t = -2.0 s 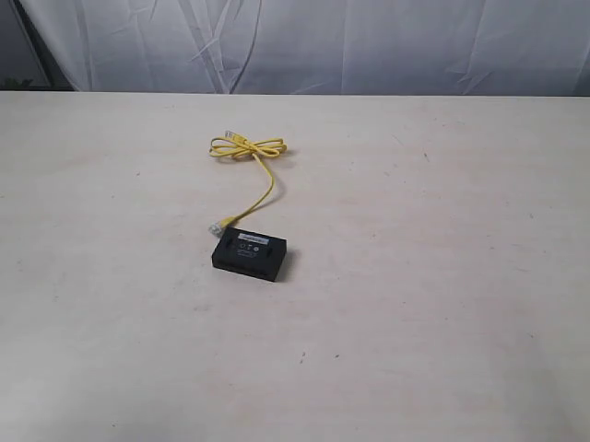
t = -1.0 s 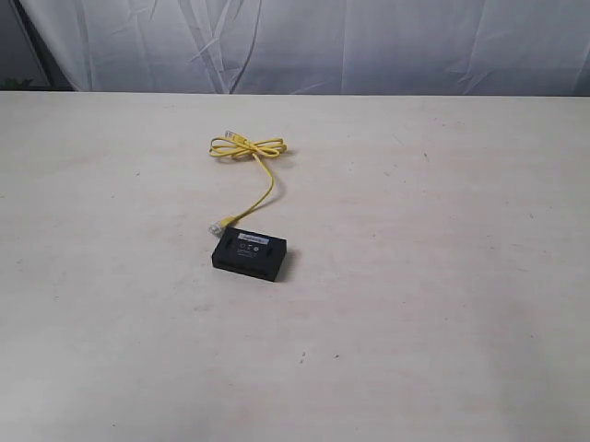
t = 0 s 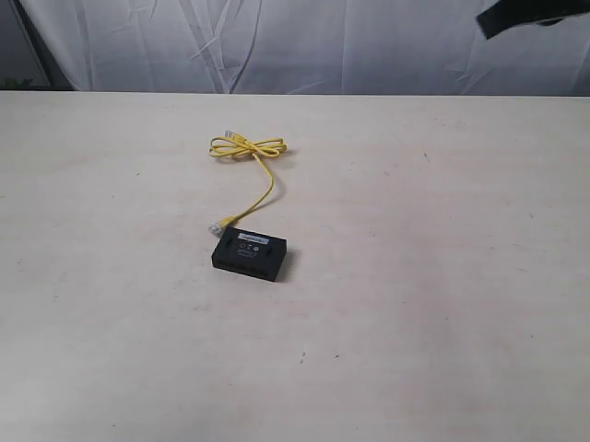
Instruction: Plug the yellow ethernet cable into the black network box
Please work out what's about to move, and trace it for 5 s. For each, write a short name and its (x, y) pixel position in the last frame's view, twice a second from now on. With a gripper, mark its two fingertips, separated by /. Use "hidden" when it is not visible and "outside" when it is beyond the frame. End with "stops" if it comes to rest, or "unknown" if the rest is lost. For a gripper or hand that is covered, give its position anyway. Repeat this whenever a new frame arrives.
yellow ethernet cable: (249, 168) (249, 168) (249, 168) (249, 168) (249, 168) (248, 167) (248, 167) (248, 167) (249, 164) (281, 143) (332, 140)
robot's right gripper: (501, 17)/(501, 17) (303, 98)/(303, 98) (240, 169)/(240, 169) (241, 212)/(228, 189) (237, 225)/(224, 201) (229, 221)/(225, 214) (238, 183)/(238, 183) (257, 190)/(249, 167) (259, 205)/(246, 177) (261, 189)/(260, 187) (321, 151)/(320, 148)

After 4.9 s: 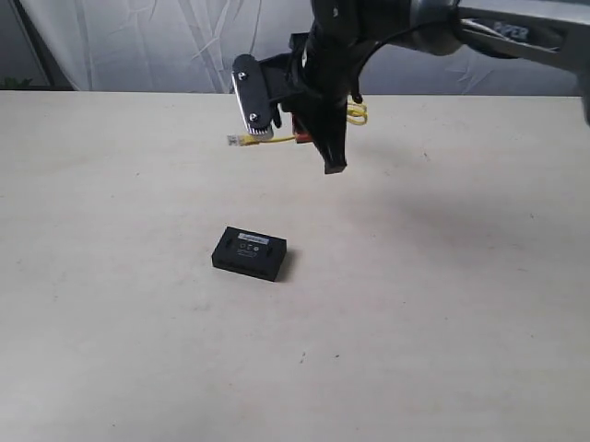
yellow ethernet cable: (313, 122) (410, 213) (487, 291) (480, 311) (476, 310) (476, 310) (476, 310) (476, 308) (476, 301) (480, 303) (484, 305)
robot's left gripper: outside outside outside outside outside outside outside outside outside outside (38, 165)/(39, 165)
robot's right gripper: (302, 141)/(301, 138) (401, 205)/(401, 202) (443, 316)/(443, 312) (428, 347)/(429, 344) (379, 326)/(397, 278) (375, 353)/(381, 304) (367, 342)/(375, 296) (366, 340)/(371, 304) (369, 321)/(370, 310) (383, 317)/(387, 308) (383, 317)/(388, 308)

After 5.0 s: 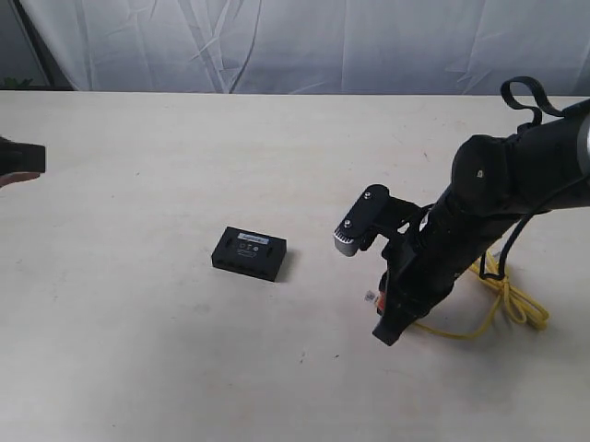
yellow ethernet cable: (484, 305) (480, 308) (478, 311) (478, 311) (477, 312) (473, 315) (469, 317) (466, 308) (441, 305) (427, 302) (429, 295)
black network box: (249, 254) (249, 254) (249, 254) (249, 254) (252, 258) (257, 266) (259, 270) (259, 270) (260, 267) (261, 259) (258, 249)
robot's left gripper: (38, 165)/(39, 165) (182, 174)/(183, 174) (233, 190)/(233, 190) (245, 219)/(245, 219) (243, 231)/(243, 231) (238, 256)/(238, 256) (225, 246)/(225, 246) (223, 236)/(223, 236) (245, 259)/(245, 259) (242, 249)/(242, 250) (245, 248)/(245, 248)
robot's right gripper: (383, 317)/(388, 308) (372, 316)/(378, 307) (369, 315)/(375, 307) (368, 314)/(375, 306) (368, 314)/(375, 306) (366, 314)/(373, 306) (361, 322)/(367, 313) (347, 298)/(353, 290) (318, 298)/(325, 290) (307, 295)/(313, 287) (308, 289)/(314, 281)

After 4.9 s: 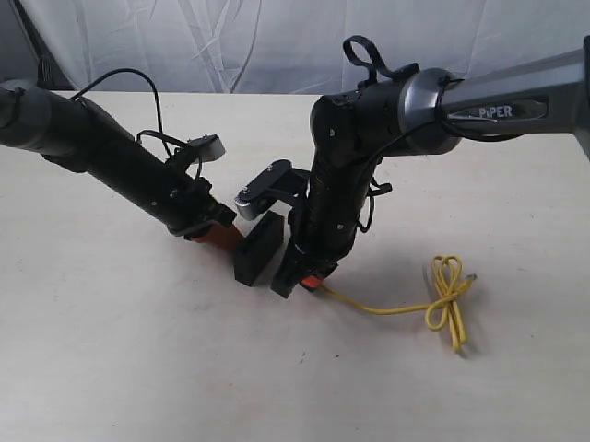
yellow ethernet cable: (423, 300) (445, 279) (473, 258) (499, 262) (519, 272) (513, 274) (519, 274) (515, 280) (496, 288) (480, 297) (477, 298)
black network box: (258, 249) (260, 249) (275, 252) (285, 250) (297, 252) (319, 261) (321, 262) (321, 262) (324, 263) stops
robot's left gripper: (246, 251)/(246, 251) (254, 233)/(254, 233) (279, 239)/(280, 239) (295, 228)/(295, 228) (260, 223)/(261, 223) (312, 249)/(313, 249) (259, 219)/(260, 219) (290, 234)/(290, 234) (315, 246)/(316, 246) (300, 244)/(300, 244) (304, 251)/(304, 251)
robot's right gripper: (304, 289)/(310, 282) (339, 252)/(345, 244) (374, 212)/(381, 205) (393, 214)/(400, 206) (418, 239)/(425, 232) (415, 236)/(422, 229) (416, 252)/(421, 244) (405, 277)/(410, 269) (384, 285)/(388, 277) (370, 288)/(377, 283) (365, 284)/(372, 278)

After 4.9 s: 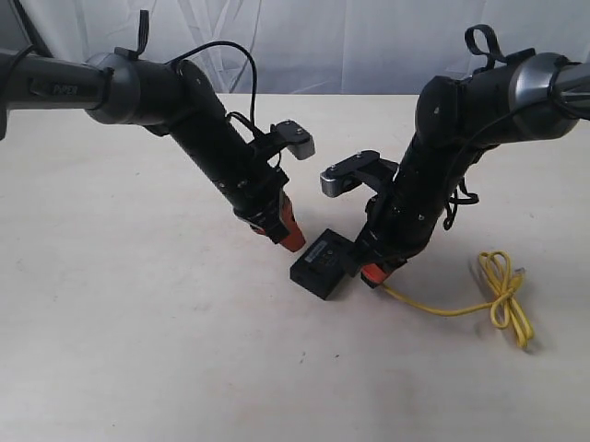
yellow ethernet cable: (478, 297) (477, 298) (478, 298) (478, 297) (474, 296) (468, 295) (464, 292) stops
robot's left gripper: (302, 251)/(303, 251) (312, 253)/(312, 253) (313, 254)/(313, 254) (313, 254)/(313, 254) (313, 254)/(313, 255) (316, 253)/(316, 253) (322, 258)/(322, 258) (286, 246)/(287, 246) (231, 195)/(231, 195) (132, 167)/(132, 167) (23, 118)/(23, 119)
robot's right gripper: (366, 284)/(373, 278) (361, 296)/(368, 291) (359, 295)/(366, 289) (366, 294)/(372, 288) (358, 286)/(364, 280) (349, 289)/(355, 282) (340, 274)/(346, 268) (350, 280)/(356, 273) (345, 291)/(366, 262) (429, 213)/(429, 213) (583, 125)/(584, 125)

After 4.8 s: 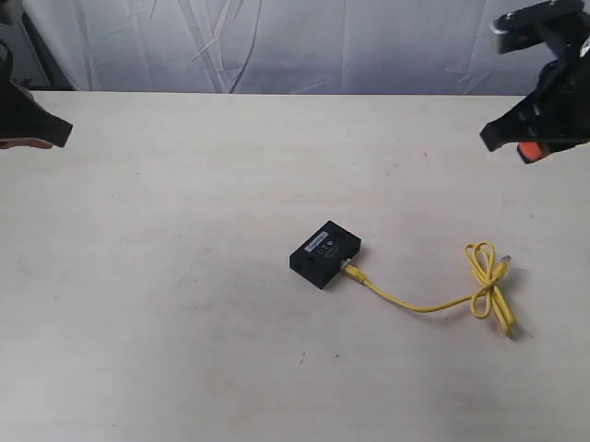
robot's left gripper: (52, 139)/(53, 139) outside outside outside outside outside outside outside outside stops
robot's right gripper: (526, 156)/(527, 155) outside outside outside outside outside stops

